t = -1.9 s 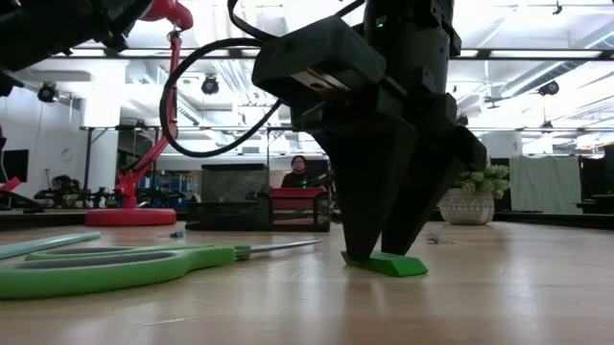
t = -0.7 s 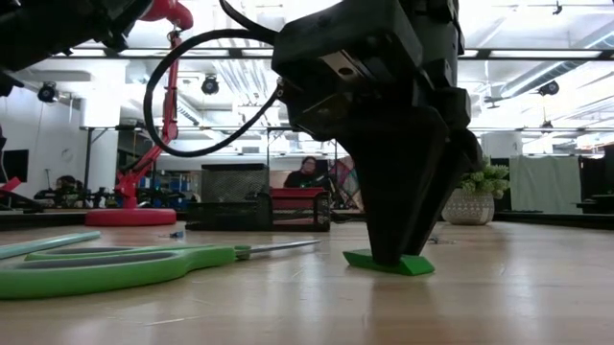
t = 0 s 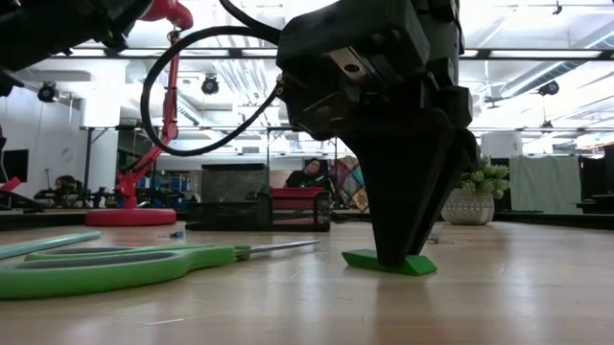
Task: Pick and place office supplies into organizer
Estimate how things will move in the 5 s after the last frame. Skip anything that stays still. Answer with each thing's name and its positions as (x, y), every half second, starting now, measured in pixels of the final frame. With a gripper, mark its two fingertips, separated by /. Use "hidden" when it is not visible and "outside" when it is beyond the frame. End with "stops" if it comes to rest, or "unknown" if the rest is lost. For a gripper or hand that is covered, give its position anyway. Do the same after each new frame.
green eraser: (390, 263) (406, 255) (338, 210) (257, 156) (237, 147) (233, 152) (230, 166) (228, 173) hidden hidden hidden
right gripper: (391, 265)/(411, 258) (413, 253)/(427, 247) (343, 207)/(354, 205) (261, 155)/(270, 153) (241, 148)/(248, 146) (236, 153)/(243, 152) (231, 168)/(238, 167) (231, 178)/(238, 176) (239, 189)/(247, 186) (224, 166)/(232, 164) (254, 132)/(266, 138)

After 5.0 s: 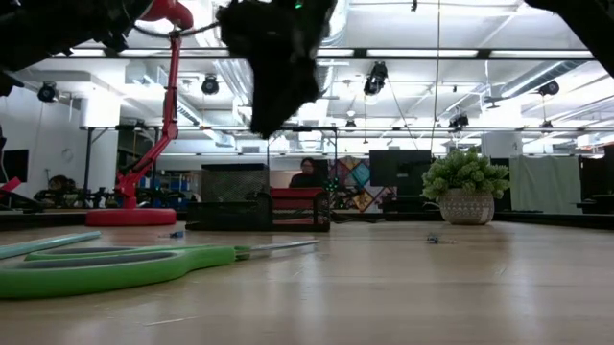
teal binder clip: (437, 240) (437, 240) (437, 240) (437, 240) (437, 240) (438, 240) (438, 239) (415, 226) (328, 177) (269, 140) (256, 122)
right gripper: (254, 132)/(266, 138) (347, 172)/(359, 175) (408, 205)/(419, 206) (421, 227)/(429, 228) (427, 241)/(434, 241) (433, 244)/(438, 242) (434, 243)/(439, 242) (411, 229)/(415, 228) (324, 177)/(329, 178) (265, 138)/(271, 142) (252, 120)/(257, 124)

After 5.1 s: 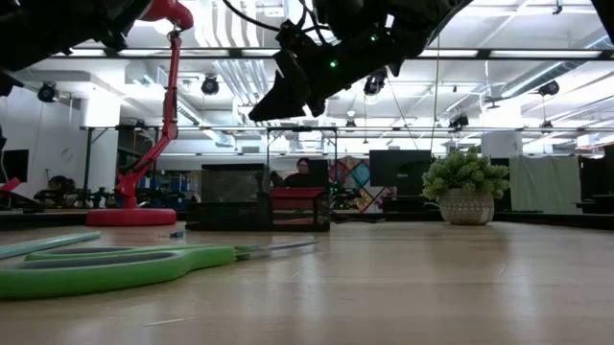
blue binder clip: (175, 235) (175, 235) (175, 235) (175, 235) (175, 235) (175, 235) (175, 235) (175, 235) (175, 235) (175, 235) (176, 219)
right gripper: (250, 117)/(255, 121) (221, 170)/(225, 172) (232, 186)/(237, 189) (232, 186)/(238, 189) (197, 145)/(207, 152) (176, 153)/(188, 159) (169, 199)/(183, 201) (165, 237)/(178, 235) (167, 237)/(178, 235) (169, 237)/(177, 236) (172, 220)/(178, 219)

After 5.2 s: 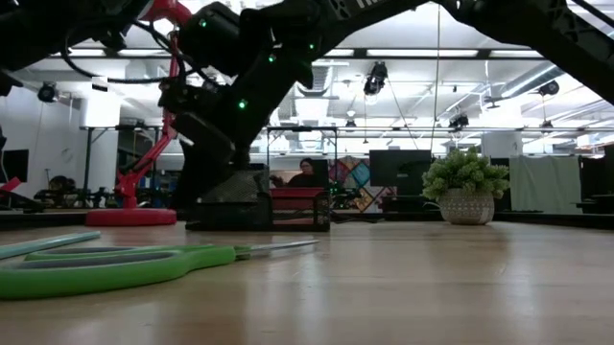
blue binder clip: (177, 208) (199, 196) hidden hidden hidden hidden hidden hidden hidden hidden hidden
right gripper: (173, 209)/(179, 208) (197, 196)/(202, 196) (211, 199)/(217, 199) (217, 196)/(224, 196) (200, 170)/(210, 170) (172, 141)/(187, 145) (176, 97)/(192, 101) (206, 51)/(220, 49) outside (97, 36)/(109, 39) (224, 21)/(232, 28)

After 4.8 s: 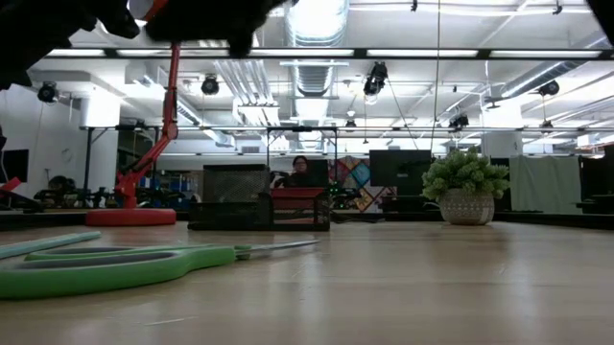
right gripper: (148, 29)/(157, 34) (339, 10)/(343, 17) (403, 27)/(407, 32) (429, 0)/(433, 2) (422, 0)/(426, 3) (421, 0)/(425, 1) stops
left gripper: outside outside outside (165, 8)/(171, 4) (207, 88)/(215, 84) (162, 88)/(171, 86) (58, 110)/(105, 128) (0, 198)/(55, 205) (1, 244)/(59, 234) (1, 257)/(67, 247) (19, 270)/(70, 258)

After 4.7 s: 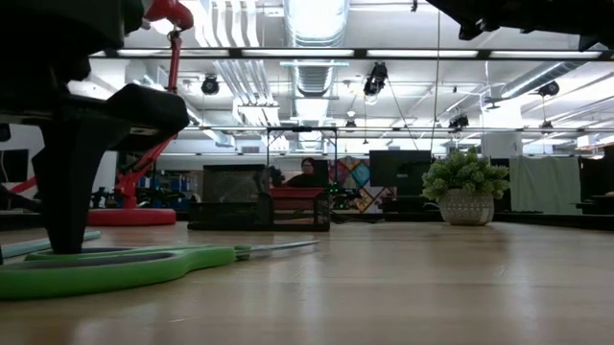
green-handled scissors: (144, 265) (156, 260) (192, 169) (234, 53) (235, 67) (237, 86) (240, 111) (241, 122) (239, 141) (241, 151) (246, 159)
left gripper: (0, 267)/(66, 257) (32, 271)/(73, 260) (98, 180)/(124, 168) (174, 55)/(193, 44) (202, 50)/(214, 42) (226, 53)/(232, 49) (233, 80)/(238, 75) (237, 89)/(242, 83) (239, 107)/(244, 100) (241, 114)/(246, 105) (243, 120)/(250, 107)

